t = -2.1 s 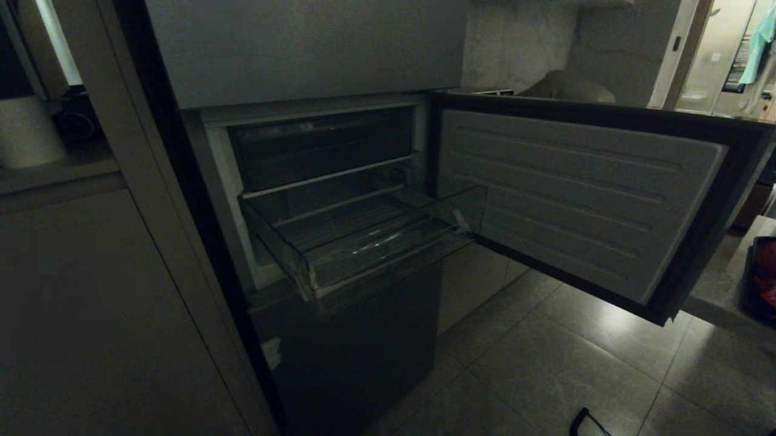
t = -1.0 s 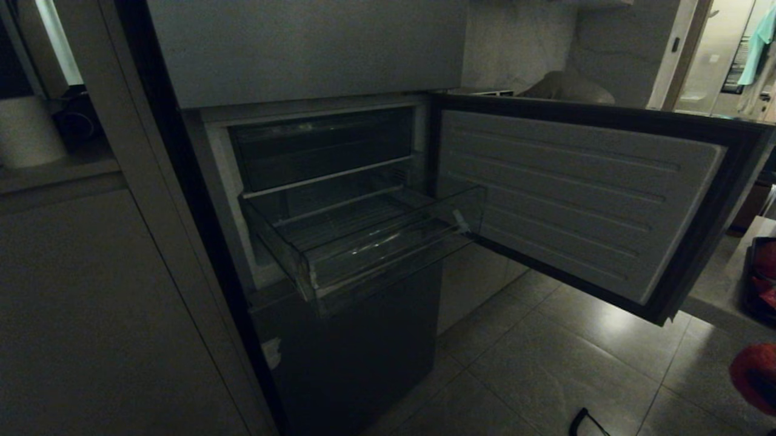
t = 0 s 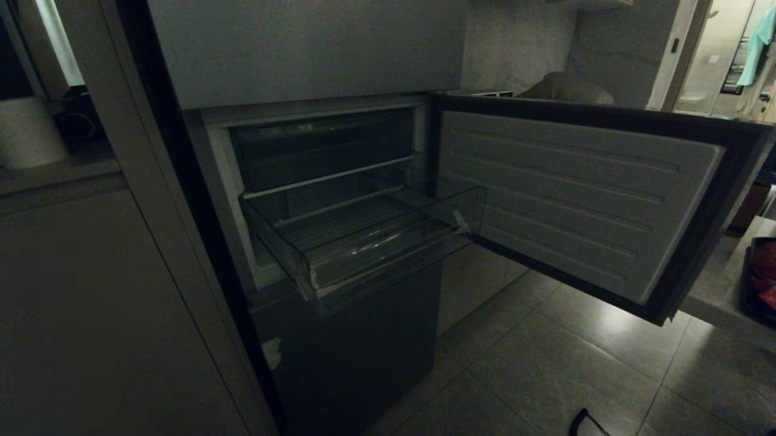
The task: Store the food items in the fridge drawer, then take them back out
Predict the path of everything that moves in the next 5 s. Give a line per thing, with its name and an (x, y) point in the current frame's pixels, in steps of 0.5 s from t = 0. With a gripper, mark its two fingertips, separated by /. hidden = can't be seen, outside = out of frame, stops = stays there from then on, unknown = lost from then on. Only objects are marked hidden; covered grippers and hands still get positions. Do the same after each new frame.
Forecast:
red bell pepper: hidden hidden hidden hidden hidden (704, 258) (579, 185) (538, 214) stops
clear plastic fridge drawer: (361, 237) (396, 236) (485, 238) (561, 244) (569, 246) stops
black robot gripper: outside outside outside outside outside (686, 257)/(716, 231) (558, 183)/(580, 167) (518, 212)/(536, 200) stops

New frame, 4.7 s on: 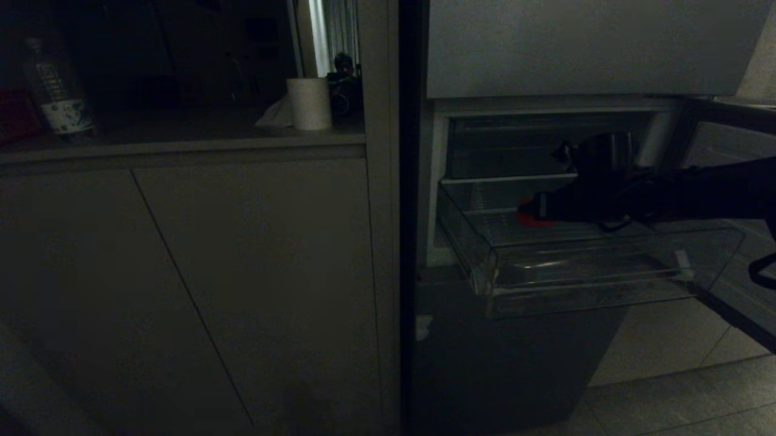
red bell pepper: (536, 212) (534, 219) (533, 228) (532, 237) (531, 243) (531, 243) (531, 243) (531, 243) (531, 243) (455, 237) (365, 235)
clear plastic fridge drawer: (569, 246) (569, 246) (569, 246) (569, 246) (569, 246) (569, 246) (569, 246) (569, 246) (569, 246) (480, 237) (378, 236)
black robot gripper: (518, 208)/(536, 196) (515, 216)/(534, 204) (515, 214)/(535, 202) (515, 212)/(536, 199) (544, 216)/(567, 204) (652, 241)/(679, 235) (731, 259)/(761, 258) outside outside outside outside

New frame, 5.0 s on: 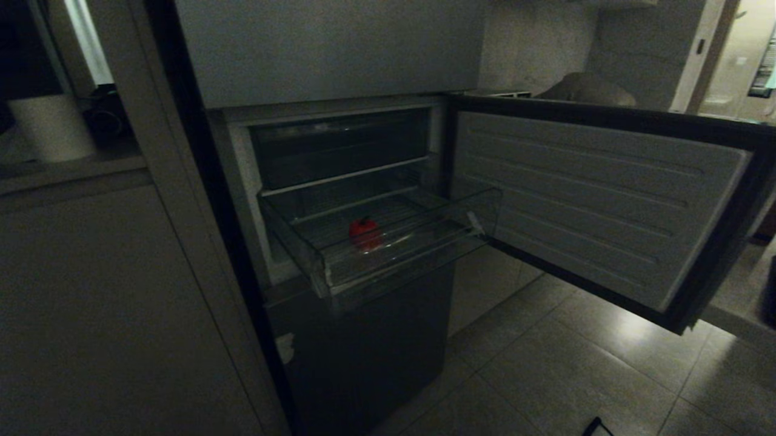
red bell pepper: (365, 235) (309, 241) stops
clear plastic fridge drawer: (378, 236) (318, 240) stops
black robot gripper: outside outside outside outside outside (739, 243)/(743, 222) (717, 234)/(714, 216) (697, 230)/(691, 215) (681, 234)/(700, 218) (677, 235)/(713, 215) (683, 233)/(720, 210)

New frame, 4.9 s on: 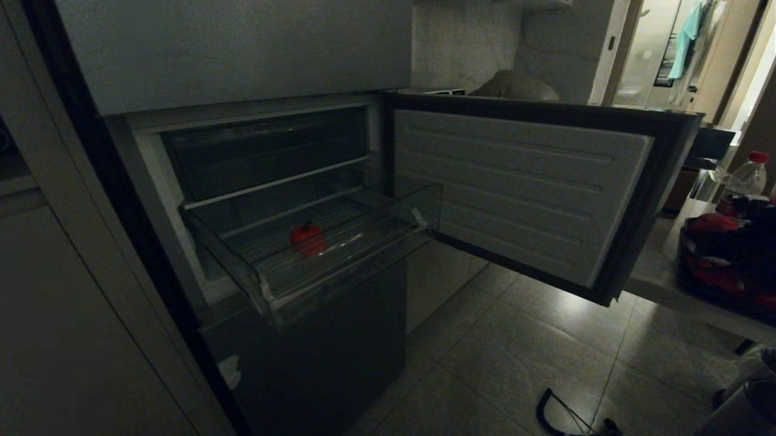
red bell pepper: (309, 241) (309, 241) (309, 241) (309, 241) (309, 241) (309, 241) (335, 238) (411, 235) (508, 243) (581, 254) (599, 258)
round red fruit: (712, 233) (725, 230) (732, 229) hidden hidden hidden hidden hidden hidden hidden hidden
clear plastic fridge drawer: (318, 240) (318, 240) (318, 240) (318, 240) (318, 240) (318, 240) (345, 238) (430, 236) (541, 245) (623, 258) (641, 263)
black robot gripper: (680, 233)/(717, 210) (692, 235)/(729, 211) (698, 236)/(736, 212) outside outside outside outside outside outside outside outside

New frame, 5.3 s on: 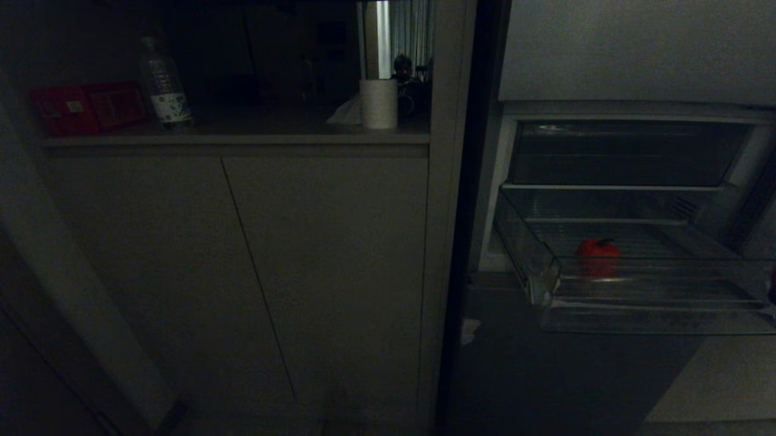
red bell pepper: (599, 258) (599, 258) (599, 258) (598, 258) (595, 257) (595, 257) (595, 257) (595, 257) (575, 236) (559, 221) (552, 214)
round red fruit: (775, 282) (722, 248) (675, 220) (655, 241) (644, 249) (642, 253) (641, 254) (641, 254) (614, 235) (592, 221) (583, 214)
clear plastic fridge drawer: (641, 263) (641, 263) (641, 263) (641, 263) (641, 263) (641, 263) (641, 263) (641, 263) (625, 243) (611, 227) (604, 220)
black robot gripper: outside outside (640, 225)/(679, 211) (624, 244)/(663, 230) (620, 245)/(660, 233) (658, 226)/(699, 211) (709, 275)/(735, 265) (701, 321)/(714, 316) (635, 286)/(644, 282) (578, 255)/(585, 252) (561, 240)/(569, 237)

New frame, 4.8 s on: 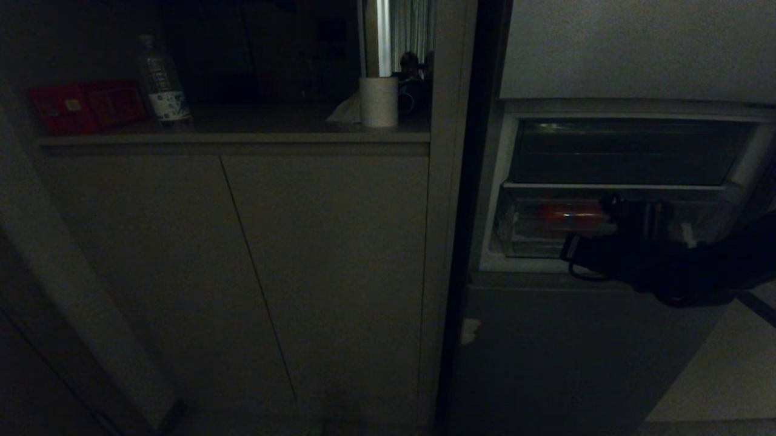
red bell pepper: (554, 216) (550, 212) (548, 210) (548, 210) (541, 208) (529, 207) (518, 205) (444, 201) (352, 202) (312, 204) (309, 205)
round red fruit: (584, 216) (580, 212) (578, 210) (577, 210) (569, 208) (558, 206) (546, 204) (470, 198) (377, 197) (338, 199) (336, 200)
clear plastic fridge drawer: (606, 222) (602, 217) (600, 216) (600, 216) (592, 214) (579, 212) (566, 210) (481, 204) (380, 205) (338, 208) (336, 208)
black robot gripper: (564, 245)/(571, 242) (557, 232)/(565, 230) (561, 238)/(569, 236) (607, 267)/(614, 265) outside outside outside outside outside outside outside

